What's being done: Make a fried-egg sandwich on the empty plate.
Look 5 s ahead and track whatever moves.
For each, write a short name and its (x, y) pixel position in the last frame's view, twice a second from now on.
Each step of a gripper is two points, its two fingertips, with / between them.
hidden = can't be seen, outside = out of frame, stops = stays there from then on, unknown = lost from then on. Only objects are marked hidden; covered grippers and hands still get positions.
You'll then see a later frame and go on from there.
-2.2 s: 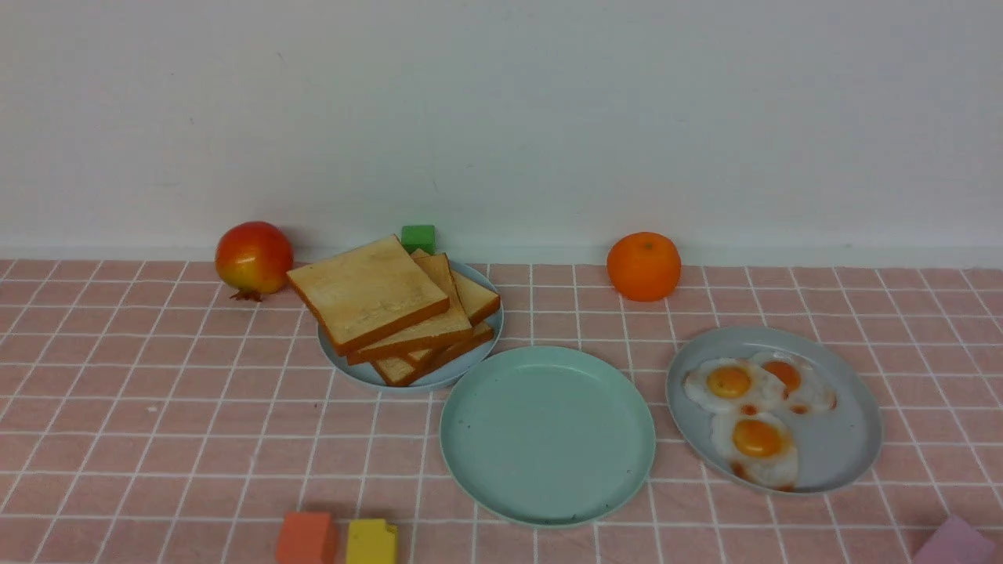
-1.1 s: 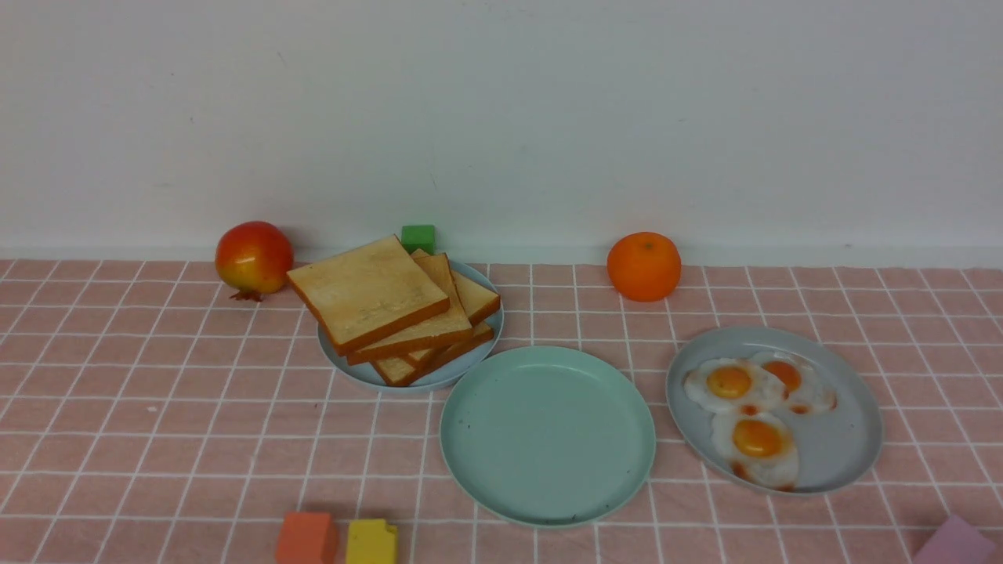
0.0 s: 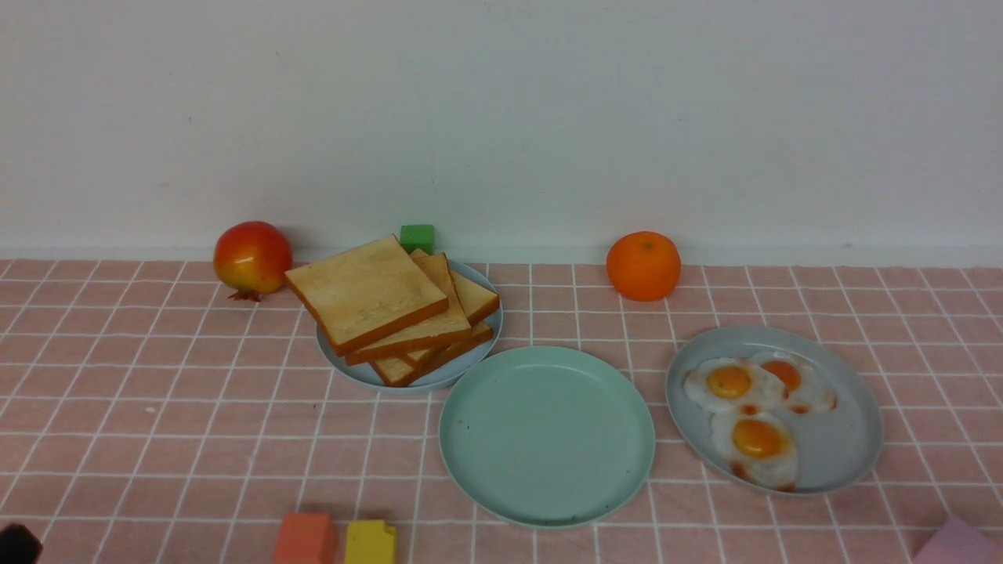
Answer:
toast slice: (368, 293) (368, 293) (368, 293) (368, 293) (369, 293) (369, 292) (370, 292) (380, 278) (446, 279) (549, 398) (546, 421)
robot's left gripper: outside/(16, 557) outside (100, 218)/(136, 207) (224, 288)/(254, 280) (261, 273)/(291, 244) (287, 295)/(317, 254) (303, 287)/(317, 264) (297, 247)/(301, 242) (426, 243)/(429, 238) (511, 343)/(516, 341) (495, 363)/(522, 353)
robot's right gripper: outside outside outside (845, 369)/(877, 364) (804, 400)/(834, 394) (796, 399)/(825, 394) (789, 396)/(818, 392) (788, 396)/(817, 392) (800, 402)/(830, 396) (811, 414)/(841, 408) (811, 411)/(842, 406)

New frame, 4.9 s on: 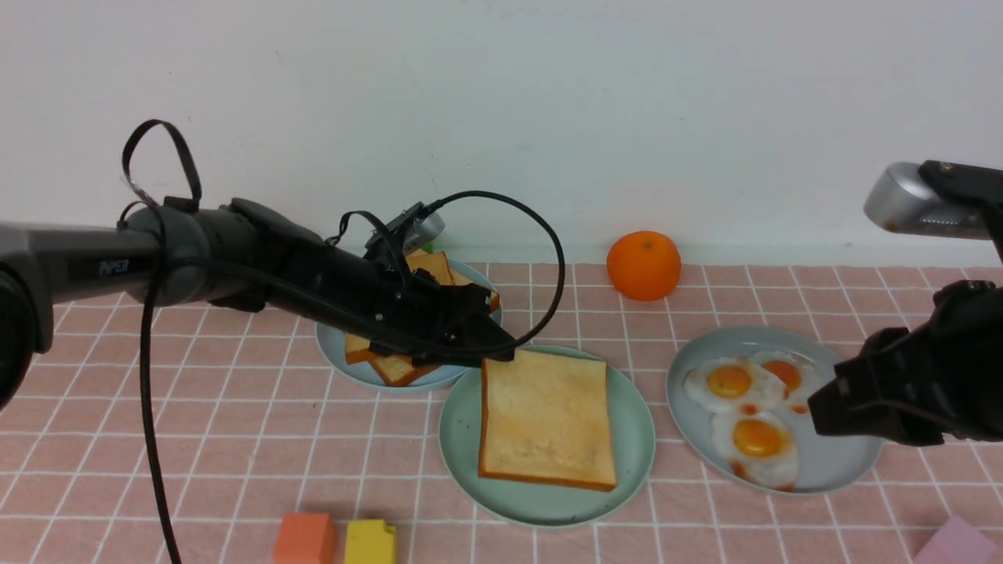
fried egg: (733, 385) (733, 385) (733, 385) (733, 385) (733, 385) (733, 385) (733, 385) (733, 385) (733, 383) (716, 366) (631, 361)
robot's left gripper: (499, 361)/(517, 354) (469, 332)/(510, 323) (395, 253)/(444, 258) (472, 390)/(506, 416) (484, 396)/(507, 415) (482, 404)/(506, 423) (481, 403)/(507, 424) (481, 403)/(507, 424) (479, 403)/(505, 424) (479, 403)/(505, 424) (446, 359)/(474, 375)
robot's right gripper: (812, 415)/(843, 411) (806, 369)/(838, 370) (802, 359)/(827, 376) (781, 378)/(806, 398) (765, 359)/(784, 381) (783, 350)/(799, 373) (772, 376)/(789, 399) (770, 378)/(785, 399) (776, 383)/(781, 390) (776, 350)/(780, 356) (650, 354)/(654, 360)

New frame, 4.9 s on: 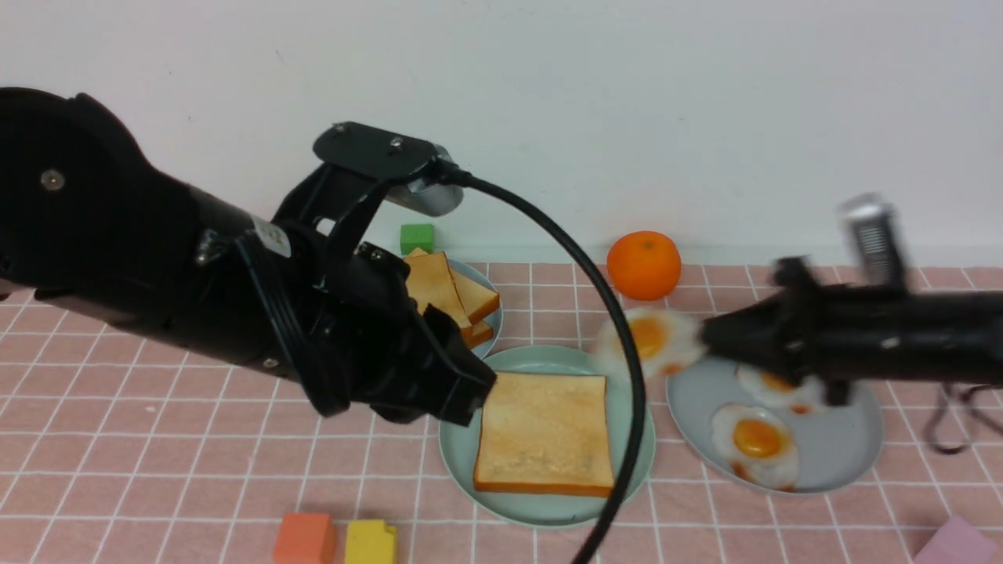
fried egg: (650, 343) (555, 434) (542, 403) (549, 404) stops
toast slice: (403, 309) (403, 309) (403, 309) (403, 309) (403, 309) (403, 309) (403, 309) (412, 299) (413, 300) (419, 286) (434, 254)
robot's left gripper: (460, 372)/(488, 388) (426, 327)/(457, 340) (424, 334)/(455, 346) (424, 335)/(455, 347) (424, 336)/(455, 349) (340, 298)/(370, 296) (339, 354)/(382, 322) (355, 353)/(394, 320) (338, 358)/(377, 325) (368, 337)/(382, 324) (376, 306)/(381, 302)
robot's right gripper: (694, 333)/(697, 339) (602, 417)/(606, 422) (586, 385)/(591, 389) (589, 379)/(597, 387) (601, 348)/(642, 365) (753, 294)/(811, 293) (763, 335)/(821, 335) (741, 328)/(794, 327) (738, 324)/(790, 325) (735, 319)/(787, 322) (731, 324)/(781, 327)

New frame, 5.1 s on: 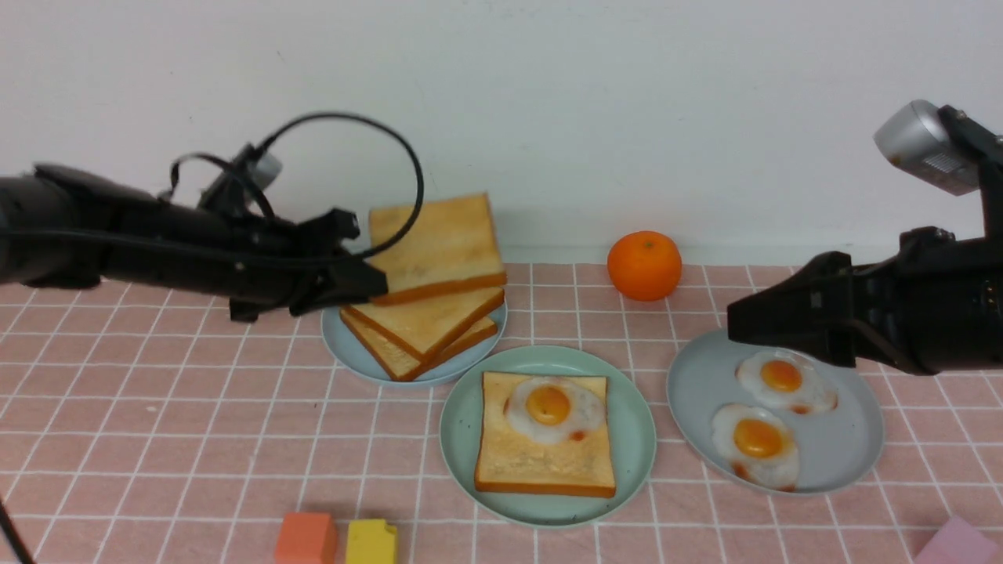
toast slice: (436, 249) (531, 351) (548, 394) (547, 403) stops
robot's left gripper: (381, 289)/(386, 285) (488, 401)/(494, 399) (488, 443)/(494, 440) (473, 434)/(509, 421) (409, 338)/(448, 314) (300, 373)/(302, 374) outside outside outside outside outside
robot's right gripper: (731, 323)/(782, 326) (744, 309)/(795, 311) (744, 309)/(795, 311) (746, 304)/(797, 306) (848, 254)/(848, 254) outside outside outside stops

